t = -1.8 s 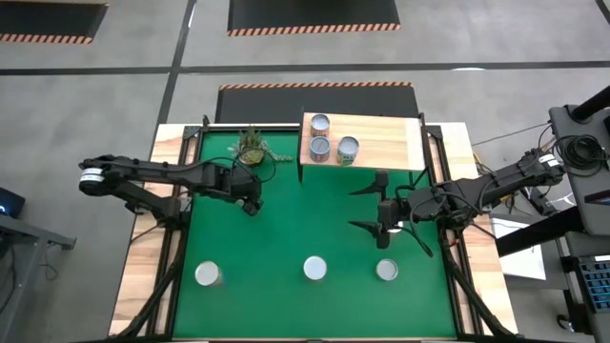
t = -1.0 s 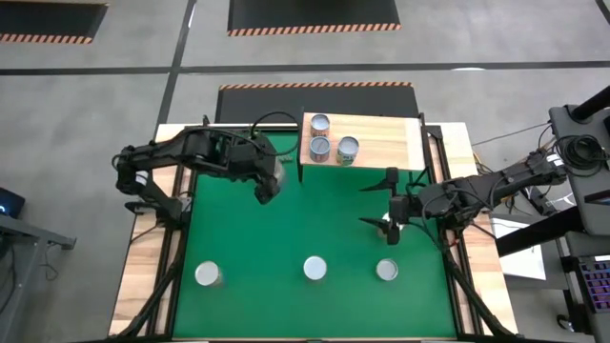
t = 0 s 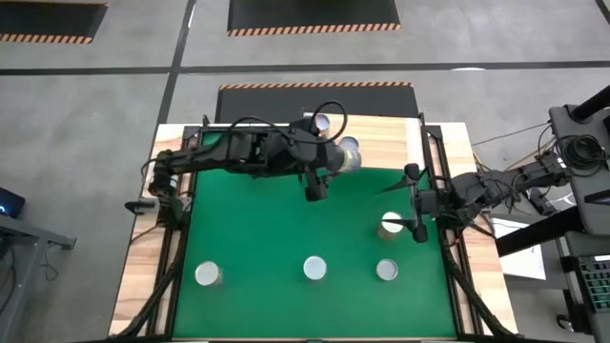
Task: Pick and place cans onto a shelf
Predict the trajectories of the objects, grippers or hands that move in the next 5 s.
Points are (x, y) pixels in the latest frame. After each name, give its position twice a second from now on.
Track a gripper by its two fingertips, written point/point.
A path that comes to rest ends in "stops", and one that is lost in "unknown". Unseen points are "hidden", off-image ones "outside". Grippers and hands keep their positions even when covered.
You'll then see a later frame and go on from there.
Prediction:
large green-labelled can: (346, 160) (369, 149) (379, 146) stops
robot's left gripper: (334, 143)/(338, 169) (359, 134)/(363, 159) (369, 131)/(374, 154) (375, 137)/(379, 158) (373, 134)/(378, 155) (375, 134)/(380, 157) (376, 127)/(383, 151) (376, 163)/(372, 190) (348, 184)/(344, 211) (292, 169)/(293, 197) (271, 168)/(271, 195)
robot's right gripper: (384, 218)/(381, 192) (396, 213)/(393, 187) (404, 216)/(399, 190) (406, 216)/(401, 189) (406, 215)/(401, 189) (406, 215)/(401, 189) (406, 215)/(401, 189) (401, 204)/(400, 178) (391, 198)/(393, 174) (375, 183)/(383, 162) (375, 150)/(389, 137)

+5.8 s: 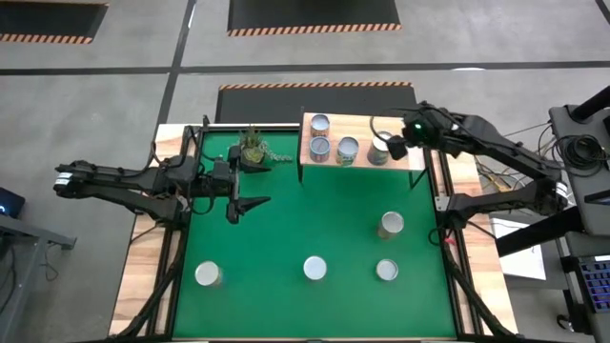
robot's right gripper: (401, 129)/(401, 129) (392, 133)/(392, 133) (388, 141)/(388, 141) (378, 144)/(378, 144) stops

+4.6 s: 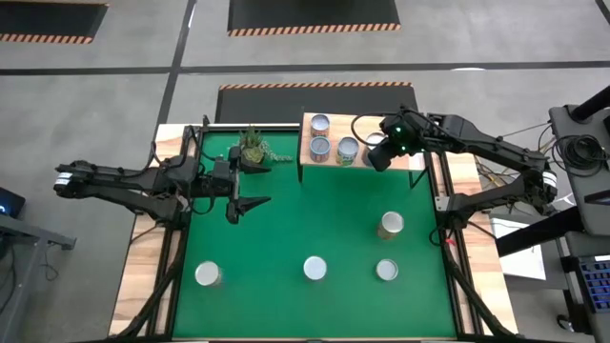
orange-labelled can: (390, 226) (390, 226) (390, 226) (390, 226) (390, 226) (390, 226) hidden hidden hidden (345, 173) (359, 114)
robot's right gripper: (377, 144)/(377, 144) (377, 143)/(377, 143) (374, 144)/(374, 144) (376, 204)/(376, 204) (402, 224)/(402, 224) (391, 230)/(404, 221) (383, 233)/(401, 221) (383, 231)/(397, 221) (362, 233)/(374, 220) (339, 184)/(350, 165) (364, 108)/(381, 96)

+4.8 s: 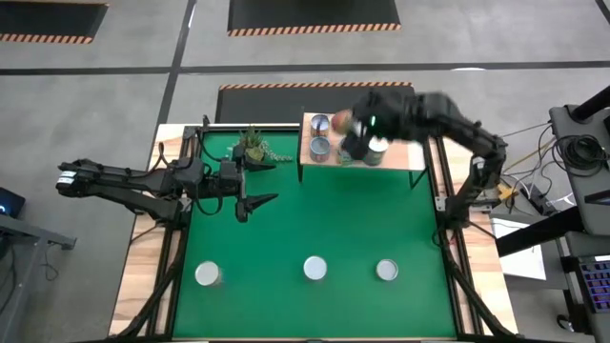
orange-labelled can: (347, 122) (376, 103) (371, 114) (371, 120) (373, 122) stops
robot's right gripper: (350, 129)/(364, 112) (374, 102)/(389, 94) (366, 113)/(380, 105) (366, 123)/(380, 113) (370, 122)/(382, 108) (369, 128)/(379, 114) (368, 129)/(380, 113) (368, 129)/(380, 112) (365, 117)/(378, 101) (360, 136)/(368, 122) (382, 139)/(384, 136)

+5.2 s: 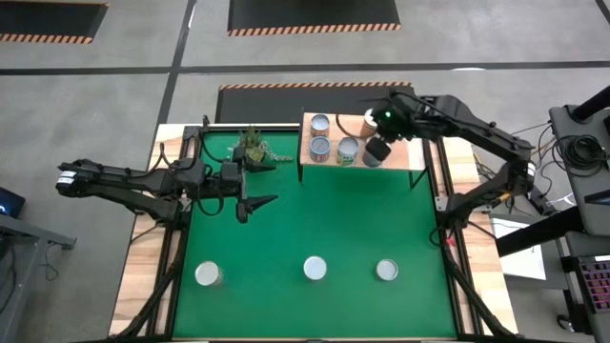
robot's left gripper: (276, 168)/(278, 195) (276, 168)/(278, 195) (276, 168)/(278, 195) (276, 168)/(278, 195) (276, 168)/(278, 195) (276, 168)/(278, 195) (276, 168)/(278, 195) (276, 168)/(278, 195) (277, 169)/(278, 195) (277, 191)/(274, 217) (284, 241)/(278, 265)
robot's right gripper: (379, 126)/(379, 126) (377, 112)/(377, 112) (373, 116)/(373, 116) (372, 119)/(372, 119) (374, 120)/(374, 120) (378, 114)/(378, 114) (395, 120)/(395, 120) (390, 119)/(390, 119) (392, 114)/(392, 114) (379, 167)/(379, 167) (364, 235)/(364, 235)

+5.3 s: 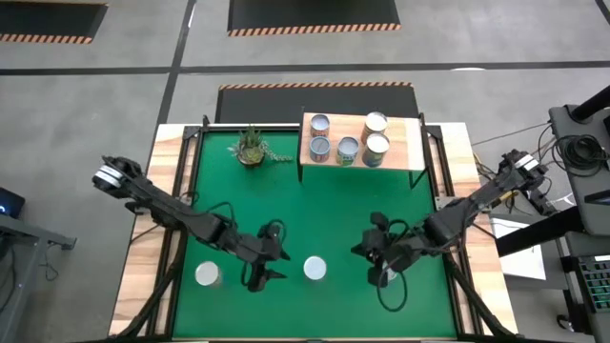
silver-topped can: (315, 268) (315, 267) (315, 267) (315, 267) (315, 266) (317, 263) (318, 261) (332, 247) (362, 220) (391, 193) (407, 178)
robot's left gripper: (290, 261)/(286, 277) (297, 277)/(296, 281) (304, 271)/(304, 271) (304, 260)/(304, 260) (300, 272)/(300, 272) (306, 272)/(306, 273) (306, 267)/(306, 267) (306, 267)/(306, 267) (306, 267)/(306, 267) (307, 265)/(307, 266) (301, 254)/(301, 254)
robot's right gripper: (350, 252)/(350, 252) (338, 261)/(338, 261) (323, 263)/(323, 263) (326, 266)/(327, 266) (331, 265)/(331, 265) (331, 267)/(332, 258) (321, 274)/(326, 251) (314, 271)/(318, 250) (334, 263)/(336, 243) (387, 205)/(396, 188) (403, 174)/(416, 160)

